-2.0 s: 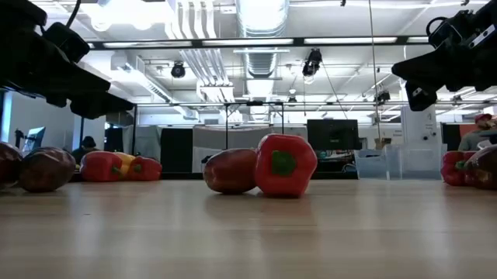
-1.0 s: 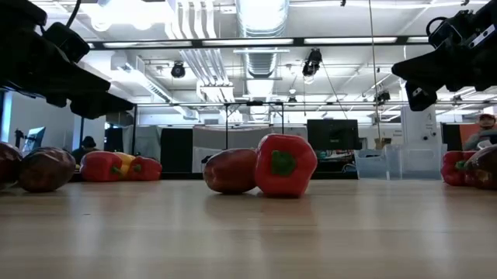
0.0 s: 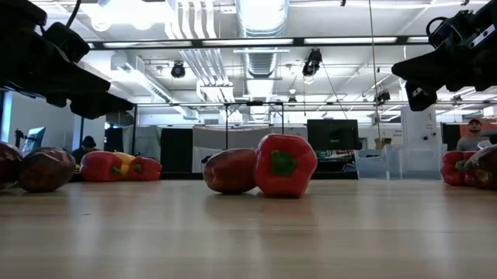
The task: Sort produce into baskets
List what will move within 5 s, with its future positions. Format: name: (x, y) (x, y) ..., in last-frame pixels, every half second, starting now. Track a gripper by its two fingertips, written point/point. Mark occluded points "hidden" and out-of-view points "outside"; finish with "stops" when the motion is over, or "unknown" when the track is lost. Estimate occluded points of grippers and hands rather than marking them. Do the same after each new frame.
dark red mango: (47, 169) (47, 169) (47, 169) (47, 169) (47, 169) (47, 169) (34, 129) (18, 79) (2, 29) hidden hidden
robot's left gripper: (130, 105)/(108, 88) (134, 102)/(125, 91) (129, 49)/(127, 11) (155, 59)/(152, 20) (118, 118)/(126, 113) (62, 141)/(88, 140) (37, 170)/(65, 179) (69, 160)/(82, 163) outside outside outside

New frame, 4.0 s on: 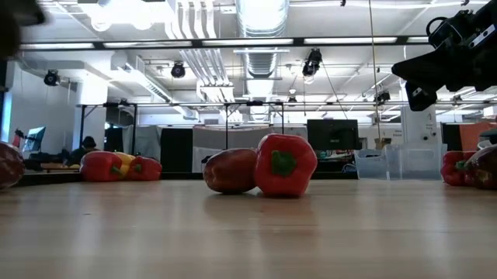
dark red mango: (3, 165) (3, 165) (3, 165) (3, 165) (3, 165) (3, 165) (4, 165) (8, 166) (11, 166) (12, 167) (47, 158)
robot's left gripper: outside outside outside outside (27, 77)/outside (85, 120)/(62, 119) (38, 144)/outside (26, 142)/outside (26, 147)/outside (13, 155)/outside (55, 150)/(28, 156)

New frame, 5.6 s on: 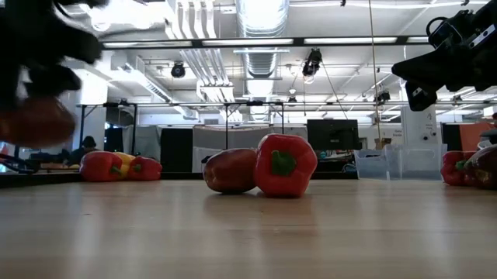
dark red mango: (232, 170) (232, 170) (232, 170) (232, 170) (232, 170) (232, 170) (232, 170) (231, 170) (224, 133) (85, 6) hidden
robot's left gripper: (36, 119)/(2, 103) outside outside (39, 32)/outside (157, 52)/(166, 17) (204, 104)/(226, 80) (221, 145)/(248, 138) (225, 176)/(251, 176) (228, 141)/(248, 139) (96, 36)/(108, 25) outside
robot's right gripper: (395, 76)/(395, 76) (395, 76)/(395, 76) (395, 76)/(395, 76) (395, 76)/(395, 76) (395, 76)/(395, 76) (395, 76)/(395, 76) (395, 76)/(395, 76) (395, 76)/(395, 76) (395, 76)/(395, 76) (392, 57)/(392, 57) (379, 51)/(379, 52)

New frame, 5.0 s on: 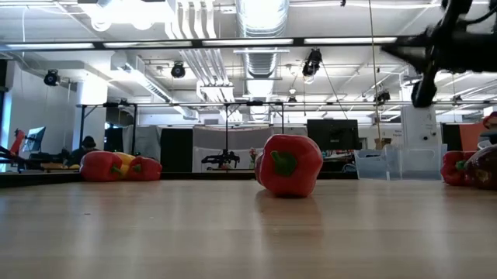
red and yellow mango: (277, 168) (277, 168) (277, 168) (277, 168) (245, 167) (194, 166) (178, 166) (180, 165) (182, 167) (163, 83) (75, 34)
red bell pepper: (290, 165) (290, 165) (290, 165) (290, 165) (293, 165) (270, 165) (254, 164) stops
robot's left gripper: outside outside outside (121, 51)/(149, 29) (161, 114)/(185, 91) (154, 133)/(152, 119) (176, 116)/(141, 115) (200, 142)/(162, 151) (196, 175)/(164, 182) (180, 87)/(159, 70) (5, 35)/outside
robot's right gripper: (379, 51)/(379, 52) (353, 26)/(353, 26) (332, 74)/(332, 76) (328, 151)/(317, 141) (281, 156)/(268, 151) (206, 149)/(209, 152) (247, 104)/(257, 119) (295, 68)/(305, 84) (294, 68)/(304, 83) (327, 41)/(328, 45) (326, 26)/(326, 26)

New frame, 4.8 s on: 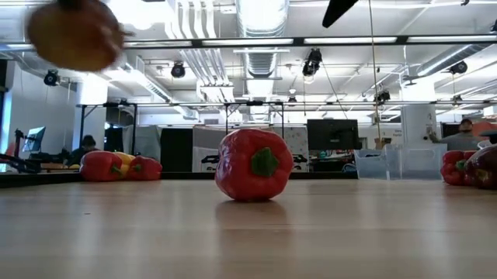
dark red mango: (490, 167) (490, 167) (490, 167) (490, 167) (490, 167) (490, 167) (490, 167) (490, 167) (490, 167) (384, 167) (252, 167)
robot's left gripper: (97, 55)/(69, 11) outside outside outside outside outside (168, 35)/outside (176, 70)/(188, 56) (163, 69)/(167, 69) (129, 68)/(133, 59) (146, 77)/(154, 63)
robot's right gripper: (326, 24)/(326, 25) (327, 30)/(325, 32) (327, 31)/(325, 33) (341, 34)/(338, 42) (341, 11)/(333, 25) outside/(314, 5) (432, 64)/(444, 67) (445, 122)/(473, 111) (473, 165)/outside (358, 142)/(390, 144) (290, 85)/(317, 98)

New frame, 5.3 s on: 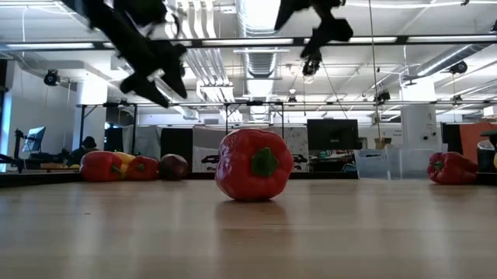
dark red mango: (173, 167) (169, 167) (168, 167) (159, 167) (160, 165) (164, 161) hidden hidden hidden hidden hidden
robot's left gripper: (170, 107)/(186, 98) (176, 141)/(195, 142) (164, 148)/(180, 153) (154, 164)/(170, 171) (153, 167)/(169, 174) (162, 166)/(175, 171) (198, 104)/(210, 100) (118, 1)/outside outside outside outside
robot's right gripper: (278, 30)/(300, 55) (297, 8)/(314, 37) (308, 17)/(321, 42) (307, 22)/(321, 46) (310, 28)/(329, 52) (316, 31)/(332, 54) (321, 17)/(330, 34) outside outside outside outside

